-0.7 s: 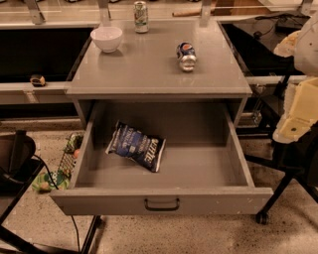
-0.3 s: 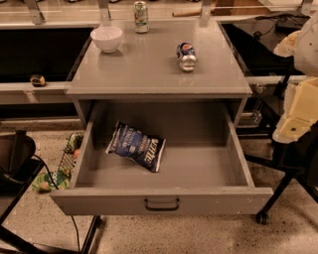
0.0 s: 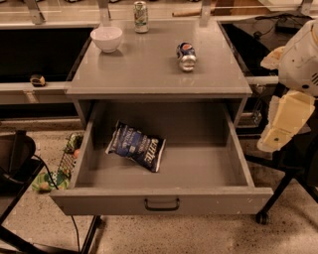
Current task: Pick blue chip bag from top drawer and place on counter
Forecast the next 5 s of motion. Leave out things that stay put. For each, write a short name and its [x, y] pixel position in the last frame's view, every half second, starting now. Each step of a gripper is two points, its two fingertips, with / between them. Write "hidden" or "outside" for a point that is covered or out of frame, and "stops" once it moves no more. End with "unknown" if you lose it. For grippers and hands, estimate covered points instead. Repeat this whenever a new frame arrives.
robot gripper: [263, 147]/[262, 64] [256, 154]/[255, 73] [232, 165]/[233, 91] [206, 173]/[211, 107] [193, 171]/[203, 110] [181, 170]/[191, 112] [170, 168]/[178, 114] [154, 165]/[164, 118] [143, 164]/[154, 119] [134, 162]/[145, 121] [130, 159]/[138, 127]

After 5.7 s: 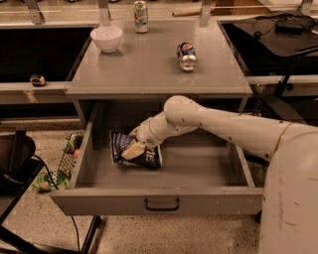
blue chip bag: [136, 150] [147, 141] [162, 128] [170, 119] [167, 112] [153, 83] [134, 56] [129, 53] [131, 54] [131, 57] [130, 66]
robot gripper: [124, 156]/[130, 134] [136, 144]/[142, 125] [151, 131]/[158, 113] [159, 122]/[166, 102] [155, 115]/[162, 95] [141, 89]/[146, 66] [123, 63]/[126, 39] [119, 57]/[124, 35] [121, 57]/[127, 36] [121, 57]/[128, 37] [122, 62]/[130, 37]

